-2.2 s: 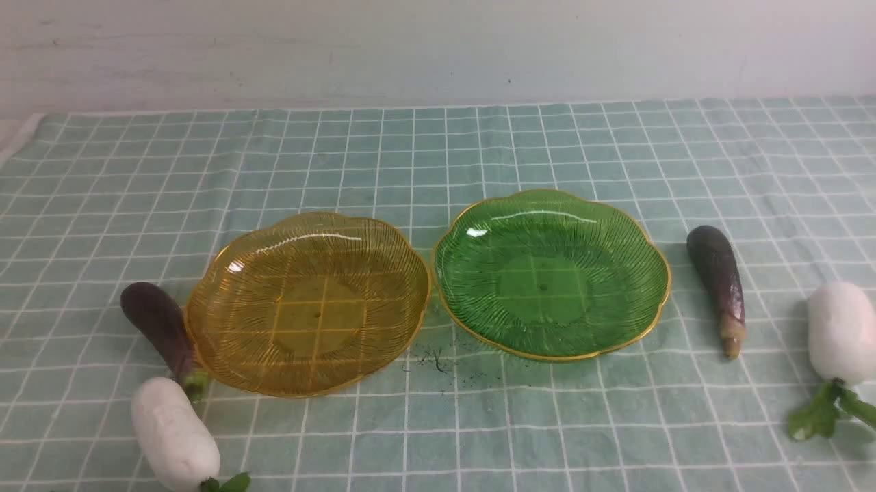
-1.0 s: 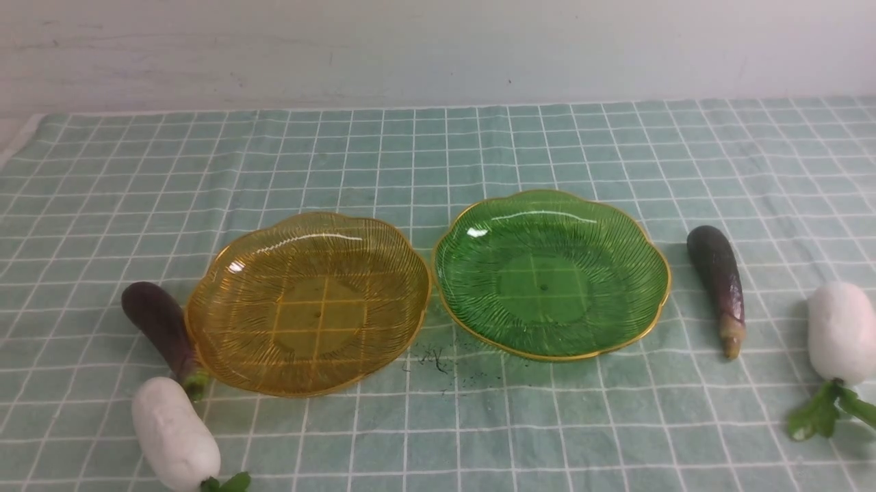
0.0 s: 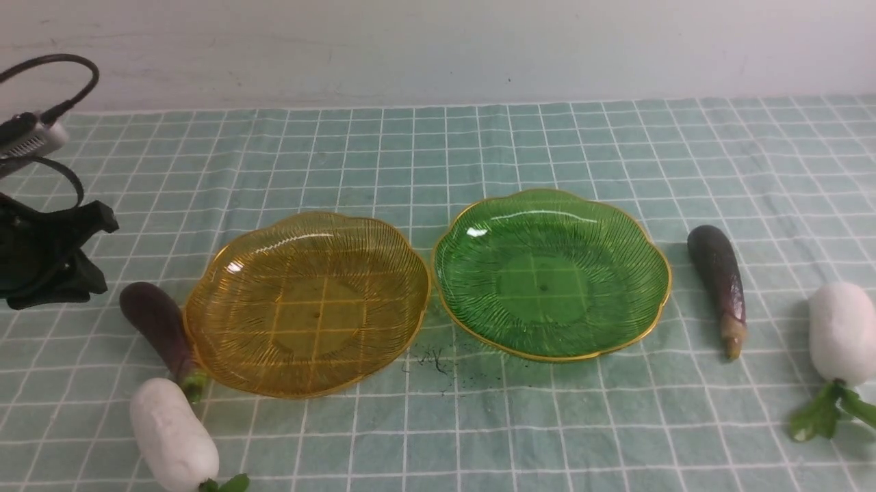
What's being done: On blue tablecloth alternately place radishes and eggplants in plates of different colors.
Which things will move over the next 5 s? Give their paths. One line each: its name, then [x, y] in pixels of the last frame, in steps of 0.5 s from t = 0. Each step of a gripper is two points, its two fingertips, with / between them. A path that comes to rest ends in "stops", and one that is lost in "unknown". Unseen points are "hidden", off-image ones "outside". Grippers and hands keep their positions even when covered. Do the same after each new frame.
purple eggplant with green stem: [163, 335] [160, 336] [165, 271] [242, 215] [301, 296] [300, 321] [301, 320] [297, 321] [293, 322] stops
purple eggplant with tan stem: [719, 284] [719, 284] [719, 284] [719, 284] [723, 282] [654, 184] [476, 201] [362, 283] [339, 303] stops
white radish with green leaves: [178, 439] [175, 440] [169, 443] [165, 445] [163, 446] [163, 446] [163, 446] [163, 446] [157, 448] [147, 453] [279, 301]
robot's left gripper: [87, 285]/[97, 280] [112, 326]/[166, 292] [76, 271]/[114, 248] [254, 157]/[290, 142] [271, 262]/[322, 250] [224, 204]/[227, 204] [144, 367]/[144, 367] [139, 418]/[153, 413] [95, 460]/[176, 420] [126, 469]/[179, 447] [369, 188]/[419, 184]
robot's right gripper: outside outside [859, 186]/[859, 186] [785, 193]/[801, 194] [698, 274]/[750, 277] [747, 151]/[782, 154] [400, 223]/[430, 223] [352, 241]/[400, 243] [546, 4]/[551, 4] [759, 17]/[759, 17] outside

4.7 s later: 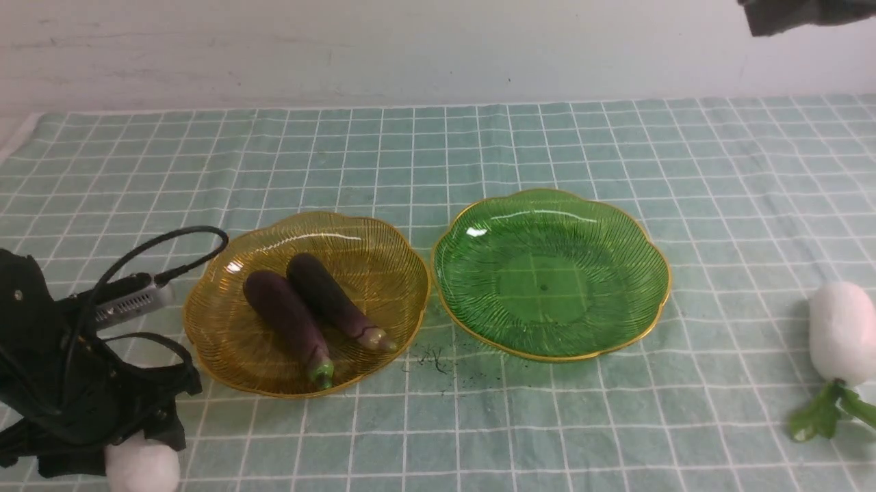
white radish with green leaves: [142, 455] [370, 198] [480, 221] [531, 250] stops
white radish with green leaves: [842, 348] [842, 348] [842, 348] [845, 350] [744, 233] [600, 239] [591, 275] stops
robot's left gripper: [156, 348]/[210, 334] [449, 198]/[495, 197] [495, 224]/[538, 224] [474, 220]/[495, 219] [388, 109]/[388, 109] [282, 224]/[282, 224] [183, 270]/[183, 270] [99, 295]/[99, 295] [111, 292]/[111, 292] [73, 426]/[73, 426] [68, 434]/[68, 434]
robot's right gripper: [870, 77]/[870, 77] outside outside [824, 335]/[874, 354] [666, 186]/[702, 208] [575, 227]/[616, 248] [620, 184]/[661, 198] outside outside outside outside

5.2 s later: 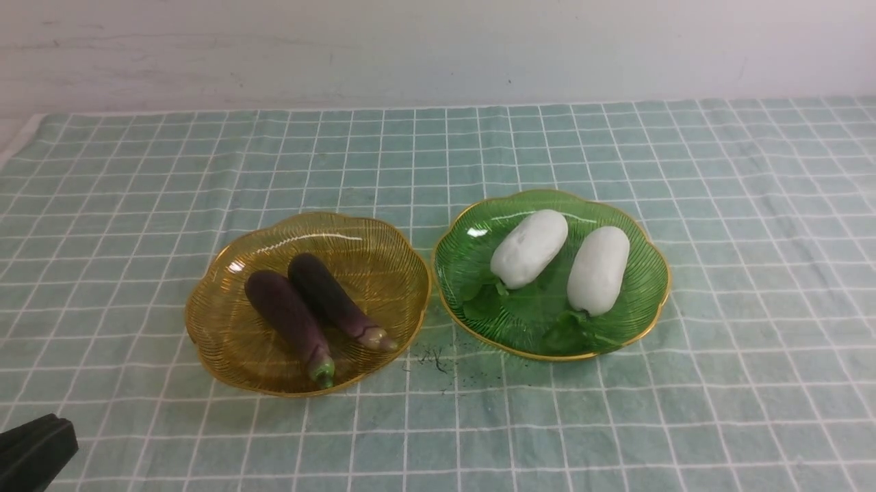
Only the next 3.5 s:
robot's left gripper: [49, 451]/[49, 451] outside stops

